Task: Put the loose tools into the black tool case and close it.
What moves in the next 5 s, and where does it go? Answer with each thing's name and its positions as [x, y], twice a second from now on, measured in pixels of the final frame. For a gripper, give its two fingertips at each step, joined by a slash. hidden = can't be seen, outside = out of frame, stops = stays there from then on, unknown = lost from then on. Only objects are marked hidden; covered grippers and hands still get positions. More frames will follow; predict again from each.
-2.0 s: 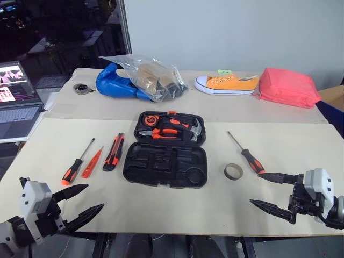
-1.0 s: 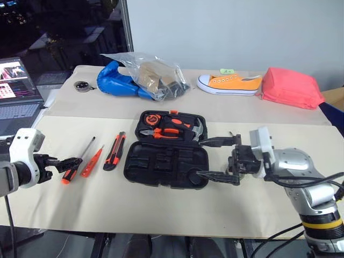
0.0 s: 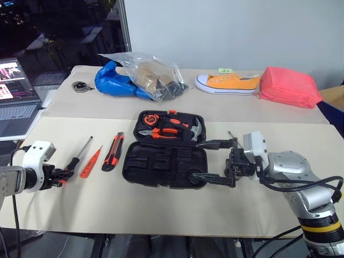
black and orange screwdriver: [74, 163] [148, 139] [154, 150] [153, 147] [152, 147] [153, 147] [151, 149] [151, 150] [153, 149] stops
black and orange screwdriver: [248, 155] [248, 155] [248, 155] [248, 155] [248, 155] [248, 155] [248, 155] [249, 155] [249, 156] [250, 157] [230, 157]
left gripper: [71, 171]/[74, 173] [132, 142]/[135, 150] [144, 146]/[143, 153] [144, 143]/[142, 150] [146, 140]/[145, 148] [159, 141]/[158, 145] [157, 146]/[157, 150] [159, 149]/[159, 154] [166, 144]/[171, 161] [173, 140]/[184, 168] [153, 146]/[165, 173]
right gripper: [195, 146]/[192, 174] [220, 152]/[213, 178] [234, 155]/[223, 180] [237, 155]/[225, 180] [236, 154]/[224, 179] [237, 153]/[224, 176] [237, 152]/[223, 174] [236, 150]/[225, 172] [241, 154]/[235, 167] [247, 157]/[246, 161] [229, 158]/[228, 162]

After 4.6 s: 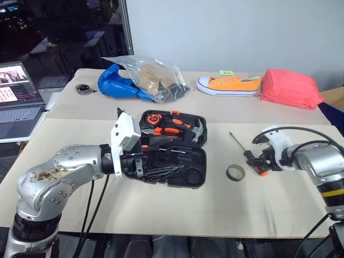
black and orange screwdriver: [250, 157] [225, 157] [200, 157] [180, 157] stops
orange voltage tester pen: hidden hidden hidden [94, 164] [94, 164] [94, 164] [93, 164] [91, 163] [89, 163] [100, 162] [127, 160]
left gripper: [173, 139]/[184, 167] [148, 148]/[160, 174] [122, 156]/[136, 182] [102, 164]/[118, 188] [103, 164]/[120, 188] [104, 163]/[120, 186] [102, 162]/[118, 184] [96, 163]/[107, 177] [91, 164]/[95, 170] [100, 163]/[102, 166] [125, 160]/[127, 165]
right gripper: [247, 160]/[246, 163] [224, 158]/[223, 162] [201, 157]/[200, 161] [181, 154]/[180, 159] [174, 146]/[173, 151] [171, 149]/[170, 152] [174, 154]/[173, 159] [181, 150]/[179, 165] [188, 147]/[186, 171] [197, 147]/[193, 174] [210, 149]/[202, 176]

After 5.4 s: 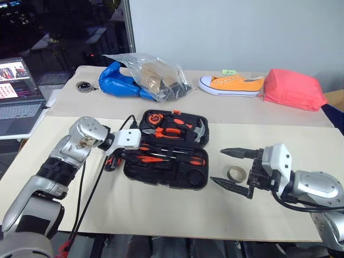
left gripper: [144, 158]/[146, 164] [144, 156]/[146, 163] [145, 154]/[146, 161] [153, 137]/[153, 144] [145, 152]/[144, 156] [149, 155]/[148, 159] [141, 152]/[145, 157] [127, 146]/[140, 154] [120, 140]/[137, 150] [139, 149]/[141, 152] [125, 145]/[129, 149]
right gripper: [220, 151]/[210, 177] [220, 153]/[211, 180] [220, 156]/[213, 184] [220, 155]/[212, 183] [217, 152]/[210, 179] [218, 153]/[211, 180] [215, 152]/[209, 180] [212, 151]/[205, 179] stops

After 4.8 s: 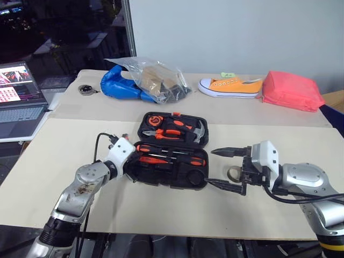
orange and black utility knife: [117, 153] [117, 153] [117, 153] [116, 152] [132, 160] [147, 169] [154, 173] stops
left gripper: [141, 153]/[141, 157] [99, 134]/[112, 136] [109, 149]/[128, 151] [109, 156]/[121, 159] [123, 161]/[130, 167] [137, 165]/[139, 174] [140, 165]/[139, 179] [150, 161]/[149, 173] [164, 165]/[165, 167] [158, 171]/[159, 173] [159, 167]/[160, 169]
right gripper: [210, 152]/[204, 179] [209, 150]/[202, 178] [207, 150]/[201, 177] [209, 152]/[202, 178] [219, 154]/[212, 181] [230, 156]/[223, 184] [234, 157]/[226, 184] [232, 156]/[224, 183] stops

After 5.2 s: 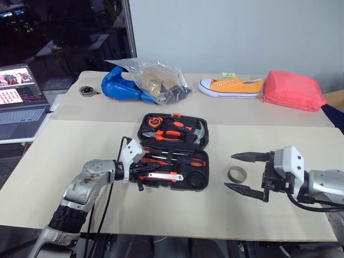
roll of tape: [238, 175] [238, 175] [230, 172] [217, 167] [198, 166] [197, 179] [197, 182] [197, 183] [197, 182] [197, 181] [200, 181]
left gripper: [160, 164]/[160, 166] [174, 161]/[174, 164] [171, 164]/[172, 173] [166, 166]/[168, 185] [160, 168]/[163, 195] [161, 164]/[167, 191] [138, 138]/[151, 154] [138, 130]/[142, 136] [138, 126]/[139, 129] [139, 126]/[140, 128] [141, 126]/[142, 128]
right gripper: [231, 156]/[224, 183] [238, 157]/[229, 181] [232, 162]/[224, 181] [217, 164]/[212, 175] [196, 170]/[192, 176] [196, 182]/[194, 187] [183, 156]/[180, 167] [194, 138]/[194, 143] [204, 130]/[204, 133] [203, 131]/[203, 134] [210, 130]/[210, 134]

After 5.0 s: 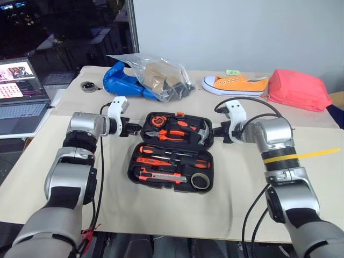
black and orange screwdriver: [160, 152] [154, 157] [155, 157] [155, 156] [155, 144] [155, 153] [153, 160] hidden hidden hidden hidden
black and orange screwdriver: [184, 161] [181, 164] [182, 163] [181, 162] [179, 152] [178, 163] [176, 174] hidden hidden hidden hidden
orange voltage tester pen: [154, 162] [149, 170] [150, 170] [149, 168] [149, 154] [146, 162] [143, 167] hidden hidden hidden hidden
orange and black utility knife: [159, 176] [158, 184] [159, 183] [158, 181] [155, 168] [151, 177] [145, 183] hidden hidden hidden hidden
roll of tape: [200, 181] [200, 181] [201, 181] [200, 178] [196, 168] [192, 183] [183, 197] hidden hidden hidden hidden
black tool case: [173, 153] [168, 153] [169, 153] [169, 151] [168, 137] [167, 149] [161, 169] [161, 173] [159, 170] [153, 142] [153, 142]
left gripper: [141, 126]/[142, 128] [150, 114]/[149, 119] [135, 126]/[135, 130] [135, 127]/[135, 132] [134, 111]/[134, 115] [128, 122]/[128, 127] [114, 141]/[117, 148] [115, 154]/[115, 174] [117, 164]/[114, 194] [120, 156]/[126, 180] [130, 149]/[138, 169]
right gripper: [210, 130]/[210, 134] [201, 127]/[206, 134] [202, 127]/[206, 134] [202, 127]/[206, 134] [205, 117]/[206, 120] [212, 136]/[211, 140] [206, 171]/[205, 175] [196, 192]/[195, 196] [183, 201]/[182, 205] [191, 145]/[191, 148] [192, 143]/[183, 150]

